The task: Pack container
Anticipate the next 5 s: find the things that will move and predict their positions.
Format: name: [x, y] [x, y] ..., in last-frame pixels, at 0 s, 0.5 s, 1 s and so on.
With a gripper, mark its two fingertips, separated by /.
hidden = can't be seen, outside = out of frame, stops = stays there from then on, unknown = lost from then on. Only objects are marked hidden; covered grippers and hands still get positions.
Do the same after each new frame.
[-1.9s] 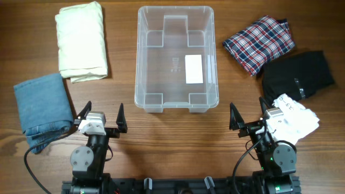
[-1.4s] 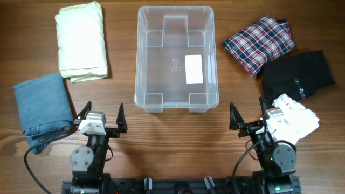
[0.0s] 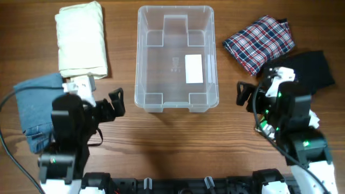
white printed shirt: [289, 119] [287, 120] [285, 120] [264, 102] [213, 54] [183, 41] [169, 50] stops
folded black garment: [297, 77] [297, 77] [297, 77] [297, 77] [297, 77] [297, 77] [297, 77] [296, 77] [295, 76] [278, 64] [203, 32]
robot's left gripper: [95, 95]/[123, 91] [93, 87]/[122, 83] stops
robot's right gripper: [238, 84]/[266, 89] [286, 90]/[312, 112] [290, 119]/[306, 143] [287, 124]/[288, 126] [248, 52]/[251, 52] [162, 36]/[165, 37] [157, 37]/[179, 42] [269, 22]/[293, 42] [287, 81]/[300, 103] [292, 74]/[292, 75] [200, 33]/[202, 33]

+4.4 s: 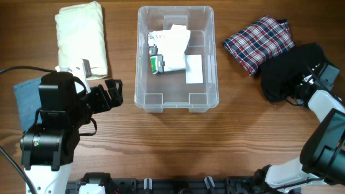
folded black garment: [293, 72] [215, 35] [187, 53] [186, 64] [188, 67] [188, 67] [188, 67] [188, 67] [188, 67] [190, 69] [191, 71]
folded plaid garment: [259, 44] [259, 44] [259, 44] [259, 44] [259, 44] [256, 43] [253, 41] [217, 56] [172, 75] [169, 82] [174, 84]
robot's right gripper: [290, 81]/[290, 82] [227, 28]/[229, 28] [179, 66]/[193, 62] [198, 36]/[203, 34] [167, 63]/[178, 58] [265, 15]/[293, 28] [251, 49]/[260, 59] [266, 15]/[267, 15] [172, 73]/[172, 73] [179, 95]/[195, 78] [178, 76]/[195, 65]

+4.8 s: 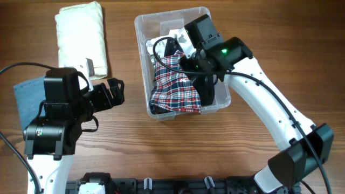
clear plastic bin: [181, 63] [181, 63] [181, 63] [181, 63] [181, 63] [182, 63] [184, 65] [185, 67] stops
folded blue jeans: [44, 110] [44, 110] [44, 110] [44, 110] [44, 110] [44, 110] [44, 110] [44, 110] [44, 110] [44, 110] [51, 107]
robot's left gripper: [96, 90]/[124, 83] [96, 90]/[124, 84] [96, 90]/[124, 84] [96, 90]/[124, 84] [96, 90]/[124, 84] [96, 90]/[124, 84] [96, 90]/[124, 84] [96, 90]/[124, 84] [53, 101]/[76, 81] outside [36, 115]/[40, 98]
robot's right gripper: [182, 67]/[192, 60] [177, 88]/[199, 84] [167, 77]/[168, 76] [175, 54]/[188, 46] [172, 81]/[172, 81] [192, 102]/[192, 102] [174, 85]/[176, 84] [179, 71]/[183, 70] [235, 57]/[248, 57] [232, 63]/[245, 63] [231, 64]/[244, 64]

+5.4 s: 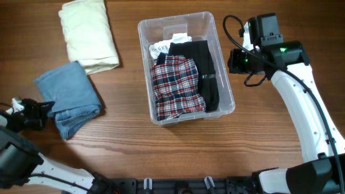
folded blue jeans: [69, 98] [92, 42] [166, 29] [182, 31] [177, 26] [176, 25] [175, 30] [172, 45] [174, 56] [178, 61] [178, 60]
folded cream cloth: [89, 35] [96, 36] stops
robot's left gripper: [55, 105]/[55, 104] [80, 46]/[81, 46] [165, 29]/[166, 29] [157, 26]/[175, 28] [161, 41]/[186, 50] [160, 50]/[185, 47] [172, 34]/[173, 34] [183, 44]/[183, 44] [180, 51]/[191, 39] [174, 22]/[174, 22] [185, 74]/[186, 74]

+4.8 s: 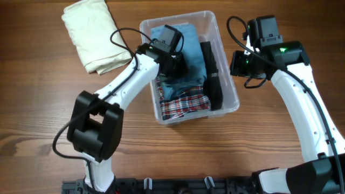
clear plastic bin: [189, 67] [185, 68] [182, 69] stops
folded black garment: [198, 76] [194, 77] [191, 79] [190, 80] [190, 80] [190, 80] [190, 80] hidden hidden hidden hidden
folded plaid garment: [182, 88] [176, 88] [172, 88] stops
folded blue jeans: [181, 61] [174, 60] [171, 60] stops
folded cream cloth: [96, 36] [96, 36] [96, 36] [96, 36] [96, 36] [106, 38] [135, 46] [166, 60] [189, 72] stops
robot's left gripper: [184, 75]/[184, 75] [162, 68]/[168, 66] [90, 56]/[106, 45] [46, 39]/[54, 24] [77, 48]/[86, 33] [100, 42]/[101, 42] [113, 24]/[114, 24] [174, 53]/[176, 53] [184, 65]/[186, 65] [151, 28]/[151, 28] [173, 64]/[173, 64]
robot's right gripper: [231, 67]/[244, 69] [236, 60]/[249, 63] [220, 92]/[229, 92] [221, 93]/[233, 95] [222, 93]/[233, 95] [222, 93]/[233, 95] [240, 88]/[253, 92] [247, 88]/[260, 93] stops

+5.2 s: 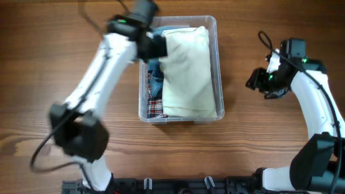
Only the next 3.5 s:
robot's left gripper: [144, 57]/[165, 54] [66, 58]/[93, 44] [76, 127]/[104, 114] [76, 128]/[104, 115] [76, 128]/[104, 115] [76, 128]/[104, 115] [88, 103]/[116, 101] [91, 103]/[119, 102]
robot's right gripper: [246, 84]/[260, 89] [230, 58]/[260, 57] [241, 109]/[271, 114] [257, 109]/[288, 114] [246, 98]/[275, 98] stops

